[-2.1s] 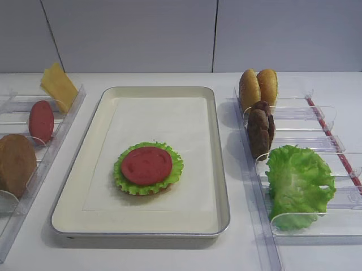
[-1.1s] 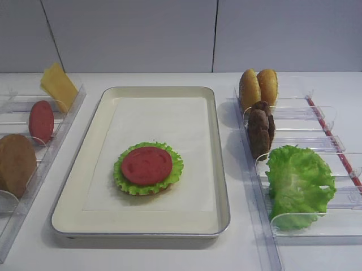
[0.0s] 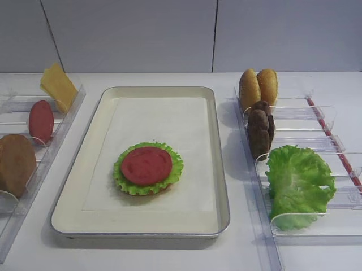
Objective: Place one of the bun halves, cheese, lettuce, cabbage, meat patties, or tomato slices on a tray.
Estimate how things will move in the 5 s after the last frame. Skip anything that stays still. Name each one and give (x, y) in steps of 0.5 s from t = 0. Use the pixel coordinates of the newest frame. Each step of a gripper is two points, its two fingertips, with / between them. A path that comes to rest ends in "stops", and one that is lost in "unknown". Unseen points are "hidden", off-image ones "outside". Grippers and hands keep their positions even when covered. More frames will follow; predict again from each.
brown meat patty: (258, 134) (258, 134) (258, 134) (258, 134) (258, 134) (258, 134) (259, 134) (261, 124) (263, 113) (235, 101) (172, 104)
robot's right gripper: outside (326, 110)/outside (245, 112)/(290, 111) (235, 124)/(271, 123) (236, 130)/(264, 129) (241, 132)/(261, 131) (250, 132)/(259, 131) (255, 131)/(264, 130) (262, 108)/(271, 108) (241, 89)/(250, 89) (172, 98)/(180, 100)

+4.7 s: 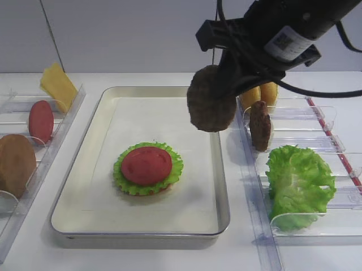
brown meat patty: (212, 98) (143, 108) (141, 124) (139, 140) (137, 150) (135, 152) (142, 150) (139, 149) (139, 151) (143, 154) (145, 155)
robot's right gripper: (209, 91)/(217, 92) (144, 101)/(151, 104) (138, 132)/(144, 135) (138, 140)/(144, 143) (143, 138)/(149, 141) (140, 138)/(146, 141) (150, 140)/(156, 143) (142, 133)/(146, 137) (147, 143)/(152, 147) (152, 147)/(157, 150) (155, 147)/(161, 151)

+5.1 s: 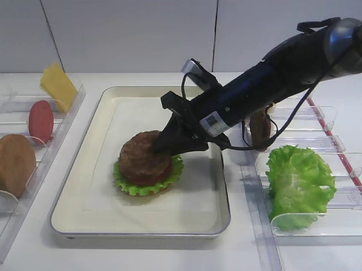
robot's right gripper: (156, 147)/(163, 151) (155, 147)/(167, 153) (156, 141)/(170, 147) (161, 150)/(176, 156) (180, 139)/(196, 143) (242, 112)/(265, 108) (357, 98)/outside outside stops

